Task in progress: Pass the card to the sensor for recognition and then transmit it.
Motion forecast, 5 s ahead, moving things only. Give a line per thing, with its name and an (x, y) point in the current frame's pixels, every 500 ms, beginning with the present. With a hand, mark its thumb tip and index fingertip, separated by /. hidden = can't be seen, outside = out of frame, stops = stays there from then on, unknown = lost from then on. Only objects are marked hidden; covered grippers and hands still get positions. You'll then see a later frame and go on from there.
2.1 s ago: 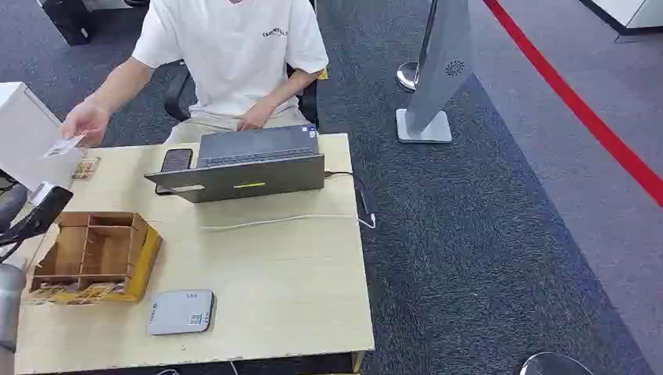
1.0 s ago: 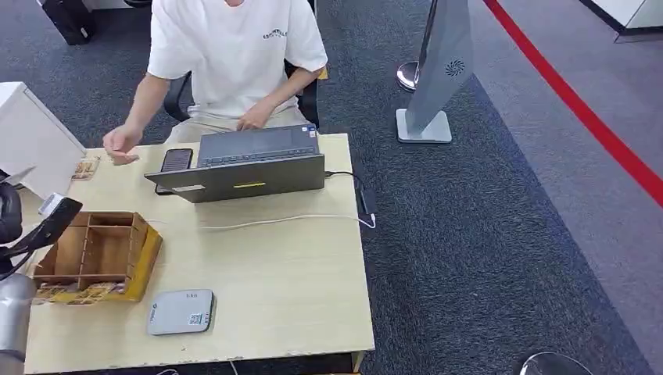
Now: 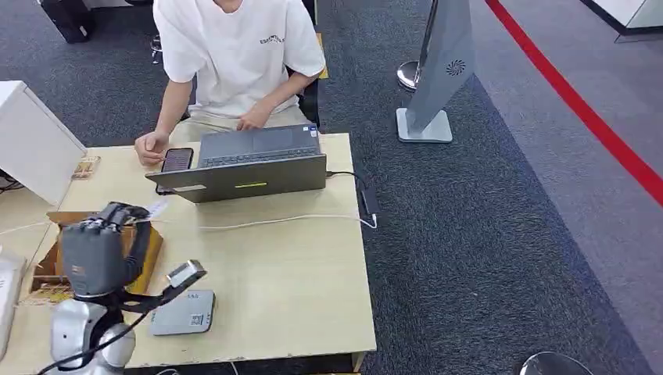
white ID card: (148, 213) (196, 241) (202, 255) (201, 277) (201, 294) (191, 314) (168, 340) (151, 265) (126, 197) hidden (103, 139)
robot hand: (144, 221)/(146, 213) (187, 252)/(189, 244) (196, 264)/(198, 256) (201, 281)/(203, 273) (198, 298)/(200, 290) (188, 321)/(188, 312) (165, 350)/(165, 341) (148, 272)/(149, 264) (105, 179)/(103, 170) (55, 162)/(36, 133) (86, 200)/(49, 142)
human hand on the left: (149, 148)/(162, 157) (151, 148)/(165, 157) (153, 149)/(168, 158) (153, 149)/(168, 159) (153, 150)/(169, 159) (154, 150)/(170, 160) (154, 150)/(171, 160) (155, 147)/(171, 157) (110, 131)/(131, 156) (63, 124)/(82, 149) (89, 134)/(99, 149)

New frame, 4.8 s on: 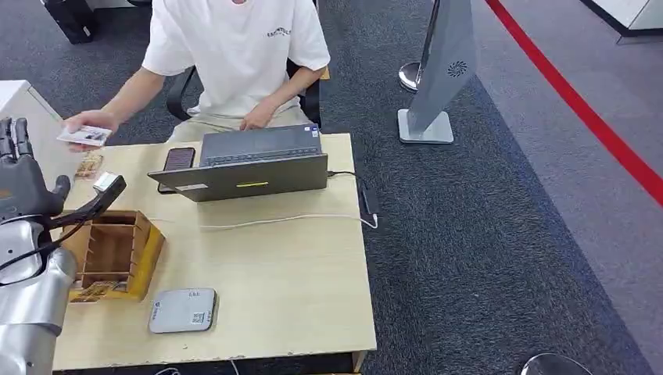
white ID card: (84, 135) (132, 147) (152, 150) stops
robot hand: (64, 179)/(22, 120) (118, 232)/(89, 175) (146, 291)/(130, 241) (137, 338)/(134, 294) (89, 352)/(92, 302) (56, 363)/(58, 307) (54, 356)/(49, 300) (67, 339)/(59, 284) (73, 334)/(64, 280) (70, 327)/(57, 273) (90, 315)/(76, 263)
human hand on the left: (66, 127)/(76, 144) (122, 144)/(135, 157) (145, 149)/(160, 165) (145, 148)/(160, 166) (147, 146)/(166, 161) (148, 145)/(169, 157) (149, 143)/(167, 155) (151, 141)/(164, 156) (154, 144)/(166, 159) stops

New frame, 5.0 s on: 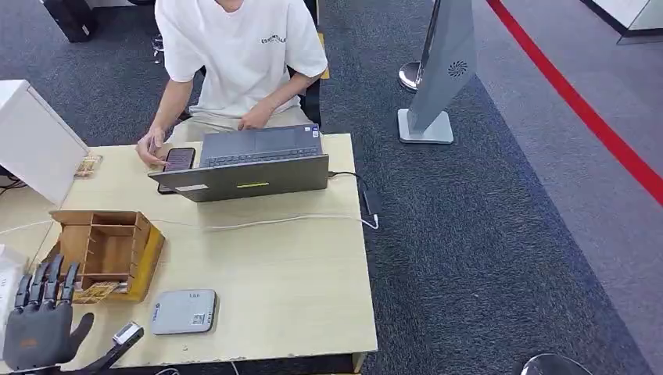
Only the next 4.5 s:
white ID card: (153, 147) (150, 147) (149, 147) (149, 147) (149, 147) (147, 146) (125, 137) (71, 117) (74, 129) (76, 137)
orange patterned card: (94, 293) (94, 293) (96, 293) (97, 291) (122, 278) (156, 254) (132, 210) (34, 161) (40, 165) (43, 167)
robot hand: (90, 315)/(76, 263) (95, 310)/(82, 257) (93, 304)/(84, 274) (89, 298)/(85, 286) (113, 289)/(112, 277) (146, 272)/(149, 258) (121, 229)/(122, 215) (28, 169)/(28, 158) (34, 172)/(33, 162) (37, 174)/(36, 164)
human hand on the left: (155, 145)/(168, 163) (153, 145)/(166, 162) (152, 145)/(165, 162) (152, 145)/(165, 161) (152, 145)/(165, 161) (147, 142)/(160, 159) (110, 126)/(116, 150) (44, 105)/(44, 135) (49, 119)/(50, 149) (52, 127)/(54, 157)

